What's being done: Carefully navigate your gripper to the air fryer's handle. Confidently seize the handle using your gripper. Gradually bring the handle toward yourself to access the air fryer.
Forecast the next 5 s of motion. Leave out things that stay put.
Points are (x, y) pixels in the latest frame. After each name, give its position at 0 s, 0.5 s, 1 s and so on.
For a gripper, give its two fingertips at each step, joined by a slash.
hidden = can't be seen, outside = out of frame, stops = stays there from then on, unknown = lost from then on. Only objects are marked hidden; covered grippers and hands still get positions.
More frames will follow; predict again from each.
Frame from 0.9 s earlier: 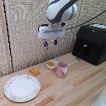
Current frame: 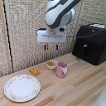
gripper: (57, 49)/(46, 49) (59, 50)/(49, 50) (62, 51)/(53, 51) (63, 50)/(55, 49) (66, 46)/(57, 44) (71, 42)/(64, 40) (76, 44)/(69, 42) (82, 47)/(76, 45) (86, 51)/(79, 49) (89, 50)/(82, 48) (88, 49)/(81, 48)

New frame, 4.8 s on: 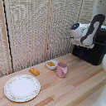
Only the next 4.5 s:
black air fryer drawer with handle: (87, 51) (87, 51) (87, 51) (86, 51) (86, 52) (85, 52) (83, 53) (82, 53) (81, 55) (79, 57)
gripper: (89, 49)/(81, 48) (88, 50)/(83, 49) (87, 50)/(83, 50) (86, 52)/(83, 51) (84, 53)/(81, 52) (81, 53)/(78, 52) (79, 53)/(76, 53) (78, 54)/(75, 53) (76, 56)/(73, 55) (72, 59)/(68, 58)

